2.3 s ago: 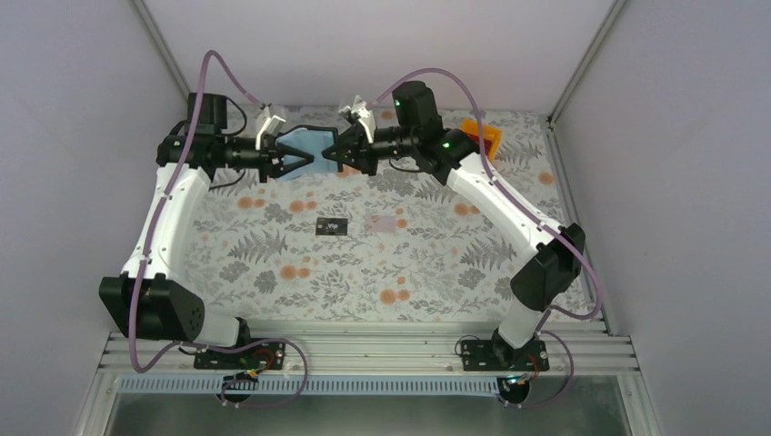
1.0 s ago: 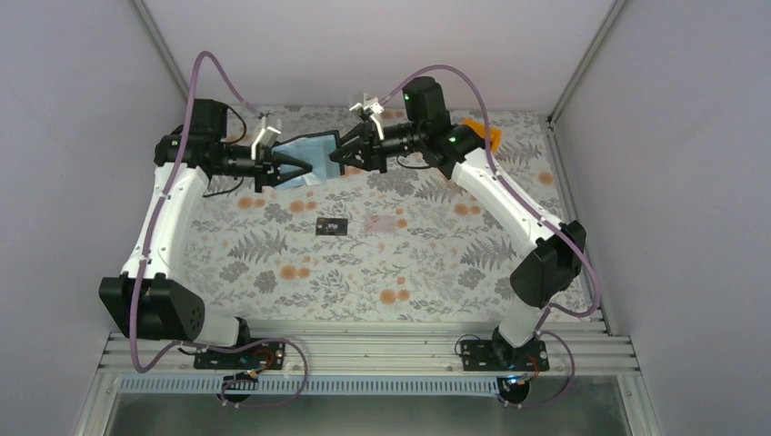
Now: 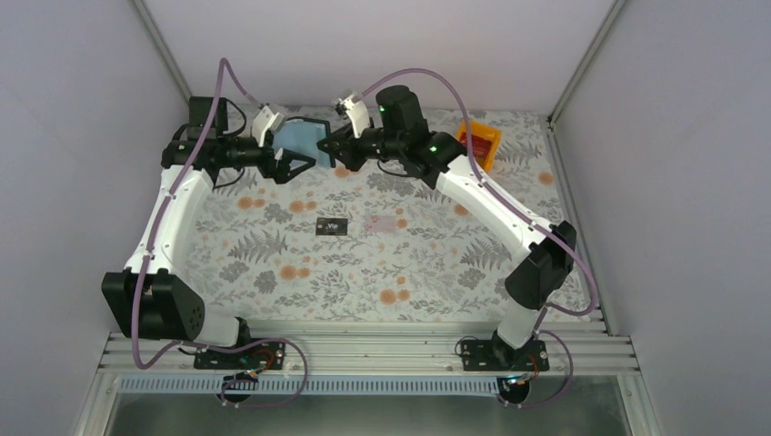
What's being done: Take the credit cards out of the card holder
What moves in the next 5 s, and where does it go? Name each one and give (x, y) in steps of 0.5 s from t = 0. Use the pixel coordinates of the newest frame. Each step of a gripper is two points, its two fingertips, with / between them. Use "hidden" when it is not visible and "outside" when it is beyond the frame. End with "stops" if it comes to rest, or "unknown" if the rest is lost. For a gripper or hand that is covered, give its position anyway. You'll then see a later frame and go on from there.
blue card holder: (302, 142) (305, 144) (311, 146) (314, 151) (313, 151) (313, 151) (312, 152) (319, 147) (325, 143) (315, 149) (312, 151)
teal credit card: hidden hidden hidden hidden hidden hidden hidden hidden (337, 140) (325, 148) (320, 150)
robot's left gripper: (296, 139)/(314, 162) (297, 143)/(307, 153) (308, 156)/(309, 158) (310, 162)/(311, 164) (311, 163)/(311, 165) (311, 164)/(311, 166) (311, 165)/(311, 167) (308, 158)/(311, 173) (286, 140)/(308, 162) (280, 143)/(306, 161) (286, 137)/(301, 166)
robot's right gripper: (319, 145)/(321, 143) (318, 142)/(320, 140) (330, 147)/(336, 136) (349, 144)/(355, 129) (334, 149)/(339, 136) (338, 149)/(341, 137) (342, 155)/(343, 142) (331, 164)/(331, 162) (364, 142)/(366, 141) (334, 163)/(336, 162) (328, 163)/(330, 162)

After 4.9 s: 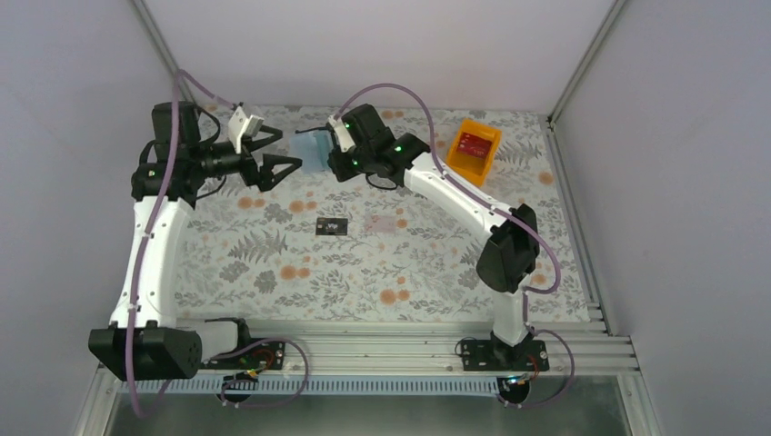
blue card holder: (314, 149) (299, 161) (300, 161) (304, 160) (306, 155) (305, 155) (305, 155) (306, 154) (313, 158) stops
teal credit card: (323, 148) (309, 160) (308, 163) (314, 163) stops
robot's left gripper: (281, 134)/(300, 162) (296, 158)/(304, 167) (293, 157)/(300, 164) (307, 166)/(309, 172) (311, 161)/(312, 162) (311, 163)/(311, 163) (309, 162)/(309, 164) (310, 162)/(310, 163) (314, 165)/(314, 166) (307, 162)/(307, 163) (307, 163)/(308, 168)
robot's right gripper: (330, 162)/(333, 161) (317, 173)/(319, 171) (317, 173)/(318, 172) (321, 176)/(323, 175) (325, 171)/(326, 169) (327, 171)/(328, 168) (326, 171)/(326, 169) (325, 169)/(326, 167) (326, 165)/(328, 160) (335, 160)/(336, 157) (336, 162)/(336, 159)

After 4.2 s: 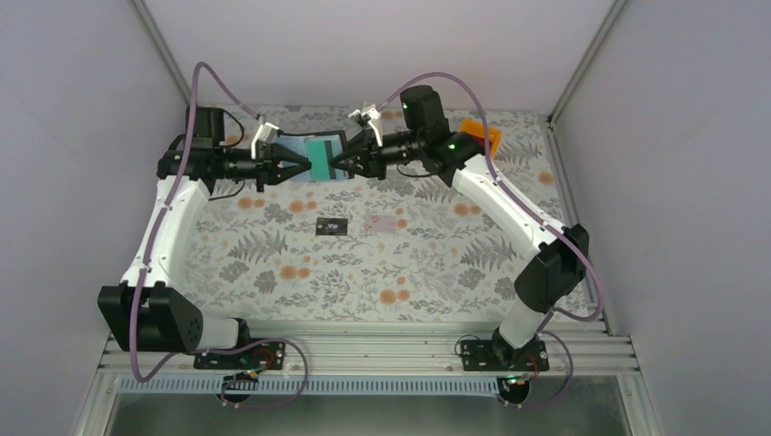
blue card holder: (313, 157) (315, 157) (316, 158) (317, 160) (317, 161) (322, 160) (336, 154) (360, 132) (407, 123) (430, 123) (429, 124)
robot's left gripper: (310, 163)/(310, 164) (307, 162)/(307, 163) (309, 162)/(309, 170) (313, 169)/(313, 171) (312, 170)/(312, 171) (311, 171)/(311, 172) (305, 171)/(305, 172) (301, 163)/(301, 164) (325, 166)/(326, 168) (327, 180)/(327, 181) (332, 190)/(332, 191)
robot's right gripper: (332, 163)/(334, 157) (335, 161)/(336, 158) (335, 163)/(336, 160) (336, 165)/(336, 163) (338, 166)/(338, 163) (339, 168)/(339, 166) (347, 168)/(347, 165) (369, 146)/(370, 144) (431, 125)/(432, 126) (436, 128)/(438, 128) (438, 128)/(440, 129)

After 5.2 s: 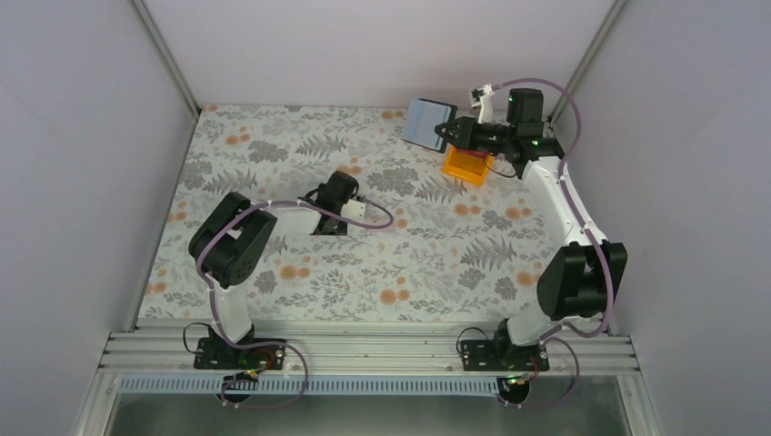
blue card holder: (429, 125) (427, 126) (419, 128) (376, 136) (334, 144) (321, 155) (316, 160) (312, 162) stops
robot's left gripper: (331, 195)/(331, 196) (329, 197)/(328, 204) (336, 177)/(337, 195) (290, 112)/(314, 141) (291, 139)/(297, 167) (290, 138)/(298, 166) (305, 161)/(306, 167) (306, 167)/(306, 169) (301, 164)/(301, 167) (298, 163)/(298, 166) (298, 155)/(298, 158)
robot's right gripper: (438, 129)/(439, 129) (437, 130)/(438, 130) (437, 130)/(438, 131) (389, 141)/(389, 140) (354, 153)/(354, 151) (346, 164)/(345, 162) (339, 165)/(338, 163) (339, 166)/(337, 150) (344, 167)/(344, 139) (352, 166)/(352, 132) (342, 177)/(341, 141)

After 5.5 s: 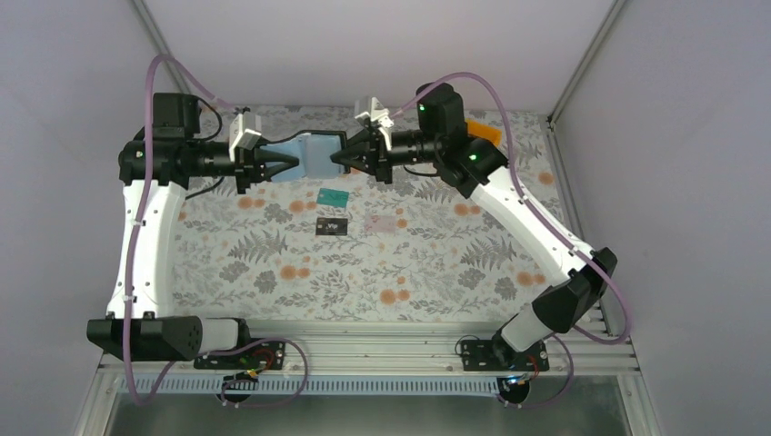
blue card holder: (305, 155) (302, 152) (297, 152) (298, 153) (300, 153) (301, 154) (301, 157) (301, 160) hidden hidden (296, 133)
robot's left gripper: (298, 158)/(298, 161) (296, 157)/(297, 160) (290, 140)/(299, 176) (294, 136)/(302, 161) (301, 154)/(302, 157) (301, 158)/(301, 162) (301, 161)/(302, 165) (301, 164)/(302, 167) (282, 133)/(301, 166) (265, 124)/(293, 152) (274, 134)/(301, 153)
robot's right gripper: (332, 157)/(332, 154) (318, 156)/(319, 152) (313, 154)/(314, 150) (314, 155)/(315, 151) (317, 155)/(318, 150) (330, 159)/(334, 140) (329, 158)/(334, 140) (319, 167)/(322, 151) (320, 140)/(322, 138) (372, 130)/(375, 129) (317, 137)/(319, 136)

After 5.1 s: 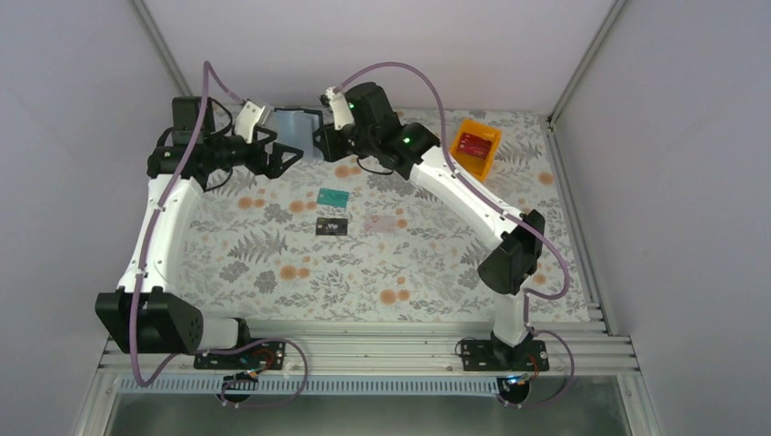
blue card holder: (296, 133) (290, 136) (295, 135) (308, 126) (304, 131) (292, 142) (293, 149) (295, 154) (296, 156) stops
red credit card: hidden (301, 137) (306, 136) (319, 128) (316, 133) (304, 147) (304, 153) (305, 157) (307, 160) (309, 163) (312, 165)
robot's left gripper: (275, 135)/(301, 153) (275, 135)/(300, 150) (262, 135)/(284, 145) (256, 125)/(281, 143) (289, 137)/(298, 152) (290, 145)/(296, 155) (293, 150)/(297, 159) (290, 150)/(293, 157) (288, 153)/(289, 154) (282, 145)/(292, 160) (274, 142)/(293, 173)
robot's right gripper: (311, 138)/(313, 137) (300, 143)/(302, 142) (307, 142)/(309, 141) (325, 129)/(328, 129) (319, 138)/(322, 137) (308, 151)/(310, 149) (311, 160)/(311, 158) (305, 154)/(306, 152) (305, 155)/(306, 154) (316, 164)/(316, 162) (323, 169)/(322, 166)

